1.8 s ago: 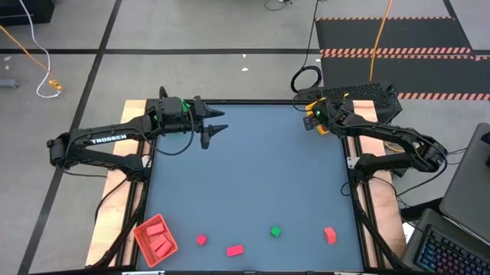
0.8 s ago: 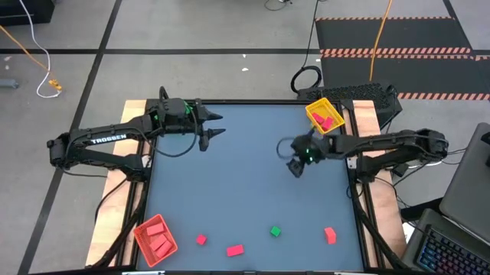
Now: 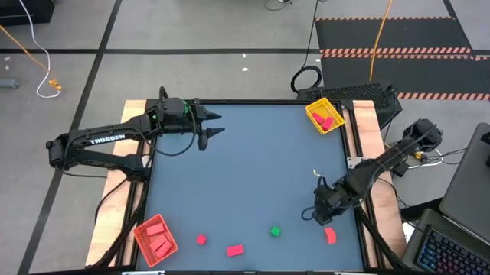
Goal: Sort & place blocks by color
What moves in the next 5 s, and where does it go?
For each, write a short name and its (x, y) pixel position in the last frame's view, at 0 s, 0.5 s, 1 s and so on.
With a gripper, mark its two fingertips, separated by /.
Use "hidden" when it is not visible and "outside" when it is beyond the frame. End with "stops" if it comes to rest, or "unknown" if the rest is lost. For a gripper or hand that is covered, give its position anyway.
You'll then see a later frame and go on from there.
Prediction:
coral red block: (330, 235) (330, 235) (326, 235) (323, 234) (319, 233) (289, 199) (269, 171) (263, 163) (261, 162) (259, 160) (257, 159)
robot's left gripper: (221, 117)/(224, 129) (221, 117)/(224, 129) (221, 117)/(224, 129) (221, 117)/(224, 129) (222, 116)/(225, 127) (225, 117)/(228, 129) (235, 130)/(237, 142) (251, 145)/(251, 158) (255, 150)/(255, 164) (256, 151)/(255, 164) (263, 152)/(263, 165)
robot's right gripper: (324, 222)/(333, 216) (328, 235)/(340, 232) (328, 239)/(339, 236) (331, 239)/(336, 236) (316, 234)/(320, 232) (288, 201)/(290, 197) (264, 173)/(265, 167) (262, 168)/(262, 161) (258, 169)/(257, 162) (256, 165)/(256, 157) (256, 163)/(256, 156)

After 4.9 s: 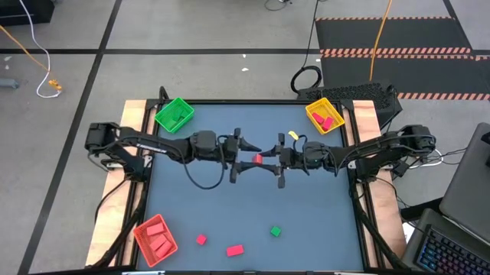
coral red block: (257, 159) (258, 159) (259, 158) (260, 159) (261, 159) (261, 159) (261, 159) (262, 158) (261, 157) (250, 154) (227, 168)
robot's left gripper: (261, 151)/(260, 164) (270, 152)/(271, 163) (270, 150)/(271, 163) (269, 150)/(269, 166) (269, 153)/(269, 165) (269, 153)/(269, 165) (270, 154)/(269, 167) (269, 154)/(270, 164) (269, 154)/(269, 162) (259, 149)/(260, 157) (239, 147)/(241, 154)

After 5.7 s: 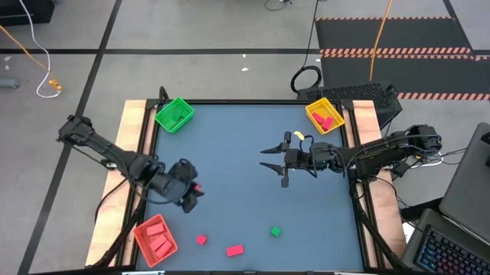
coral red block: (195, 187) hidden hidden (149, 241) stops
robot's left gripper: (202, 186)/(205, 192) (168, 228)/(171, 233) (158, 241)/(162, 248) (155, 235)/(162, 248) (198, 200)/(201, 214) (236, 164)/(237, 177) (238, 164)/(240, 174) (219, 192)/(221, 201) (203, 208)/(205, 216) (195, 217)/(196, 225) (198, 226)/(198, 235)

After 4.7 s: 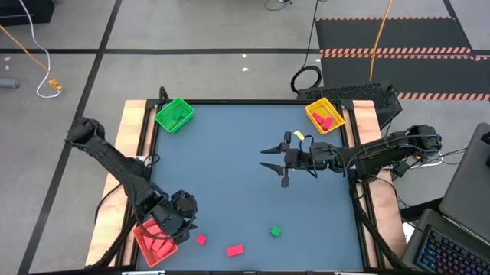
small pink cube: (201, 239) (201, 239) (201, 239) (201, 239) (202, 239) (203, 239) (228, 203) (253, 167) (244, 180) (240, 186) (240, 186)
robot's left gripper: (195, 218)/(197, 227) (199, 233)/(198, 245) (204, 227)/(199, 248) (204, 232)/(199, 246) (204, 233)/(199, 246) (205, 235)/(203, 242) (238, 199)/(237, 205) (252, 164)/(253, 170) (246, 170)/(246, 179) (245, 174)/(246, 188) (249, 176)/(249, 193)

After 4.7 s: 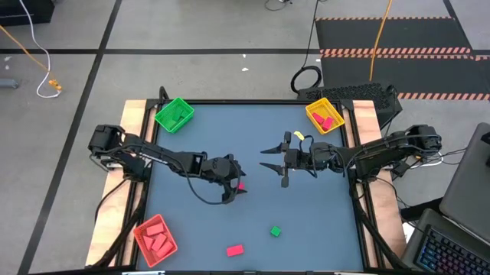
robot's left gripper: (245, 175)/(246, 191) (249, 176)/(250, 193) (252, 169)/(252, 187) (240, 141)/(242, 162) (228, 130)/(232, 148) (224, 130)/(228, 148) stops
robot's right gripper: (260, 162)/(261, 152) (260, 162)/(261, 152) (260, 162)/(261, 152) (260, 163)/(261, 155) (259, 168)/(260, 160) (242, 185)/(245, 170) (236, 195)/(239, 180) (238, 189)/(241, 180) (256, 167)/(258, 162) (312, 128)/(317, 124) (320, 124)/(329, 121)

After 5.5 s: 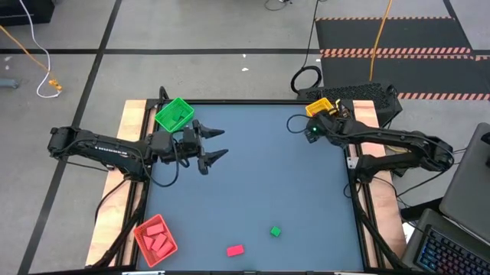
pink rectangular block: (235, 251) (235, 251) (235, 251) (235, 251) (235, 251) (235, 250) (234, 249) (233, 249) (246, 218) (268, 166) (286, 137)
robot's left gripper: (225, 132)/(228, 150) (225, 132)/(229, 150) (227, 142)/(229, 160) (220, 179)/(218, 199) (216, 179)/(216, 199) (214, 183)/(214, 202) (214, 182)/(214, 202) (214, 182)/(214, 202) (214, 179)/(215, 199) stops
robot's right gripper: (315, 125)/(329, 118) (276, 177)/(277, 163) (262, 223)/(258, 206) (248, 243)/(243, 226) (244, 259)/(238, 241) (241, 255)/(238, 238) (241, 253)/(238, 239) (240, 253)/(237, 239) (238, 245)/(236, 239) (258, 184)/(260, 178) (312, 121)/(317, 118)

